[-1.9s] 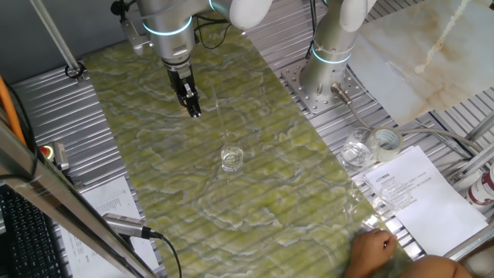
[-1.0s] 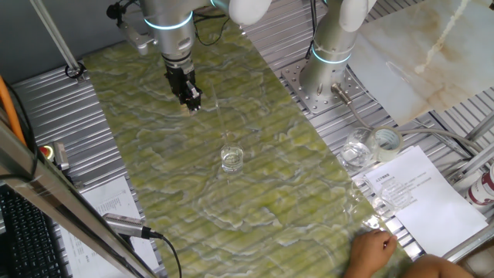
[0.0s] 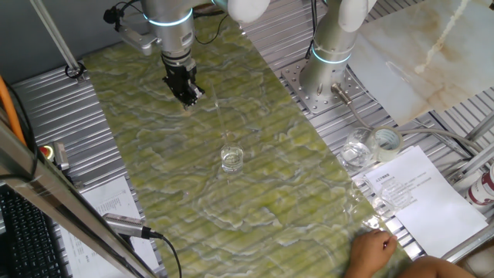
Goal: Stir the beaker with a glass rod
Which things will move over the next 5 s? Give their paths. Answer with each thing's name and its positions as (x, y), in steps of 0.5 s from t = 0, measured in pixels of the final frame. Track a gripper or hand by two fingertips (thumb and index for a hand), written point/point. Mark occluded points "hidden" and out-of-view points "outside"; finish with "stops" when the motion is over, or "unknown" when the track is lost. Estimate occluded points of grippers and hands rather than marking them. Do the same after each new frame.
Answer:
gripper: (186, 106)/(186, 106) (181, 108)/(181, 108) (177, 109)/(177, 109) (178, 106)/(178, 106) (186, 101)/(186, 101) (192, 94)/(192, 94) (193, 81)/(193, 81) (201, 78)/(195, 78) (204, 73)/(197, 73) (205, 72)/(198, 73) (209, 75)/(202, 75)

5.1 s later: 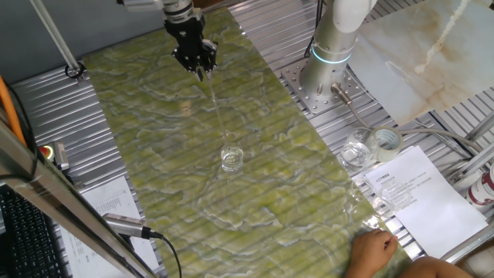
gripper: (208, 76)/(202, 76) (211, 76)/(205, 77) (213, 77)/(207, 78) (212, 81)/(206, 82) (213, 81)/(206, 82) (212, 81)/(206, 82) (212, 81)/(206, 82) (213, 81)/(206, 82) stops

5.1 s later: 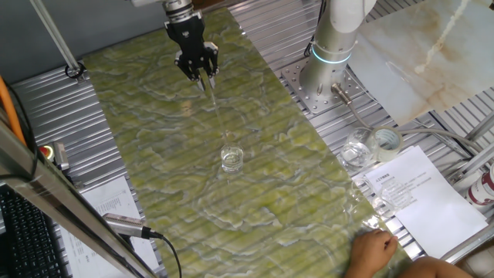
clear glass rod: (222, 124) (222, 124) (221, 123) (219, 123) (218, 122) (216, 122) (215, 122) stops
human hand: (395, 237)/(386, 232) (395, 237)/(386, 232) (396, 237)/(386, 232) (396, 237)/(387, 232) (396, 237)/(387, 232) (395, 237)/(386, 232) (392, 236)/(383, 232) (389, 235)/(380, 230) (385, 232)/(377, 228) stops
gripper: (211, 85)/(205, 86) (211, 86)/(205, 88) (211, 86)/(205, 88) (209, 86)/(207, 87) (208, 86)/(206, 87) (207, 86)/(205, 87) (206, 86)/(204, 86) (205, 85)/(203, 85) (204, 84)/(202, 85) stops

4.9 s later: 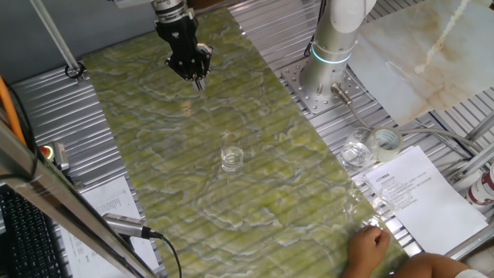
human hand: (385, 230)/(377, 227) (384, 229)/(377, 226) (384, 229)/(377, 226) (305, 214)/(296, 216) (275, 198)/(263, 200) (264, 186)/(248, 187) (255, 175)/(235, 175) (246, 164)/(223, 163) stops

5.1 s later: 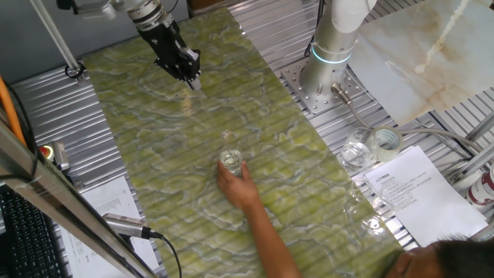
clear glass rod: (213, 120) (214, 120) (214, 120) (219, 122) (223, 123) (225, 124) (223, 126) (222, 127) (222, 127) (224, 126) (227, 127)
gripper: (196, 85)/(194, 85) (196, 85)/(194, 85) (197, 84)/(196, 84) (203, 83)/(202, 82) (213, 84)/(211, 84) (215, 86)/(213, 86) (212, 89)/(211, 89) (212, 91)/(210, 90) (212, 91)/(210, 90) (217, 89)/(215, 88) (225, 91)/(223, 90)

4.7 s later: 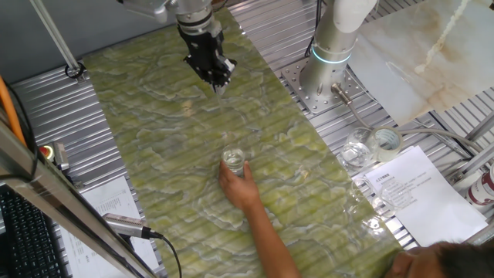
clear glass rod: (225, 126) (228, 127) (229, 129) (230, 130) stops
gripper: (221, 88)/(218, 88) (227, 93)/(225, 92) (229, 99)/(227, 98) (230, 103)/(228, 102) (230, 102)/(228, 101) (232, 102)/(230, 101) (234, 102)/(232, 101) stops

